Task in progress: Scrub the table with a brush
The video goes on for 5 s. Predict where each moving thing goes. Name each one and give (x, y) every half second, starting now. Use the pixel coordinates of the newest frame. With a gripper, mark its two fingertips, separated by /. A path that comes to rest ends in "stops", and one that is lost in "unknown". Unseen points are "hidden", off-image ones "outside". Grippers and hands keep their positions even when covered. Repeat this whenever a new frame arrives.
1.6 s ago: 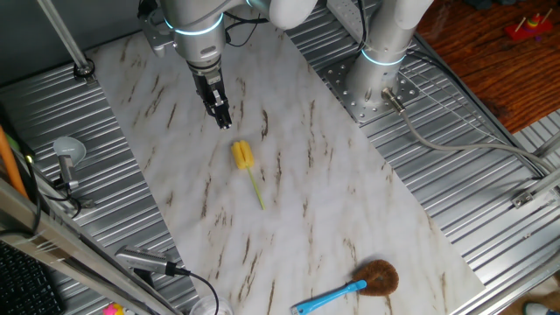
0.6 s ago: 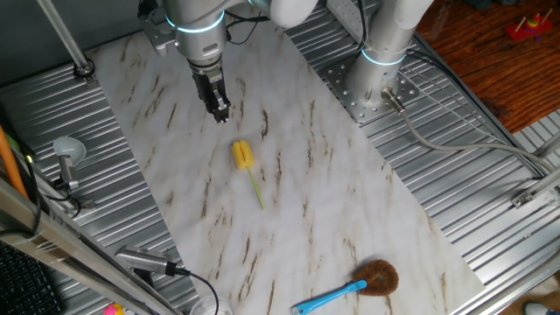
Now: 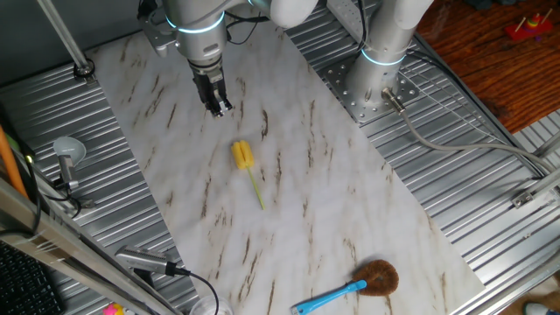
gripper: (217, 116)/(217, 116) (217, 115)/(217, 115) (217, 117)/(217, 117) (211, 128)/(211, 128) (207, 142)/(207, 142) (224, 152)/(224, 152) (227, 154)/(227, 154) (228, 156)/(228, 156) (232, 163)/(232, 163) stops

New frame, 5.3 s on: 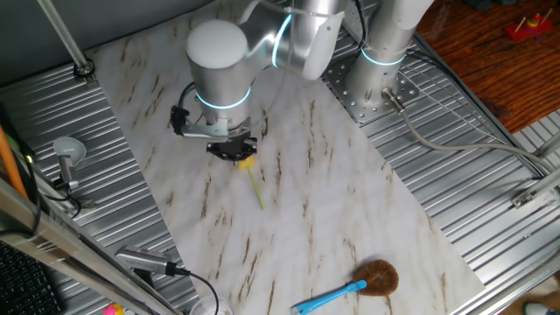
gripper: (234, 162)/(234, 162) (234, 162)/(234, 162) (248, 166)/(238, 168) (259, 174)/(244, 176) (257, 169)/(242, 172) (257, 170)/(242, 172) (259, 172)/(244, 175) (260, 178)/(246, 181) (262, 182)/(248, 185) (260, 185)/(252, 187) (252, 188)/(251, 188)

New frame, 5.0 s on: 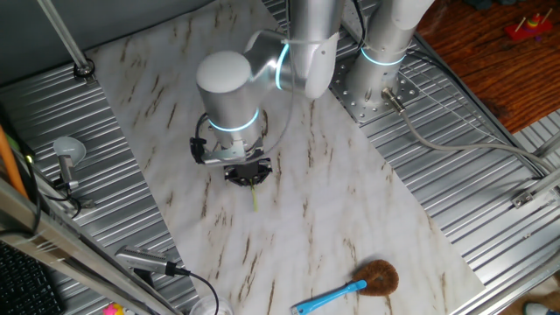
yellow sponge brush with green handle: (249, 170) (243, 169) (239, 169) (250, 163) (262, 162) (269, 168) (267, 176) (256, 179) (244, 176) (246, 172) (260, 167)
gripper: (252, 188)/(251, 188) (245, 188)/(244, 188) (244, 188)/(242, 188) (255, 180)/(254, 180) (268, 176)/(267, 176) (273, 187)/(272, 187) (271, 195)/(269, 195) (258, 197)/(257, 197) (247, 194)/(246, 194) (250, 191)/(249, 191) (265, 183)/(264, 184)

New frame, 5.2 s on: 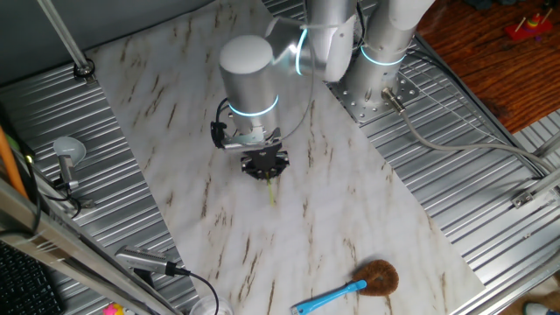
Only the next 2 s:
yellow sponge brush with green handle: (266, 164) (268, 170) (268, 170) (260, 172) (253, 175)
gripper: (270, 182)/(268, 182) (272, 188)/(271, 188) (272, 188)/(270, 188) (263, 190)/(261, 190) (257, 192)/(256, 193)

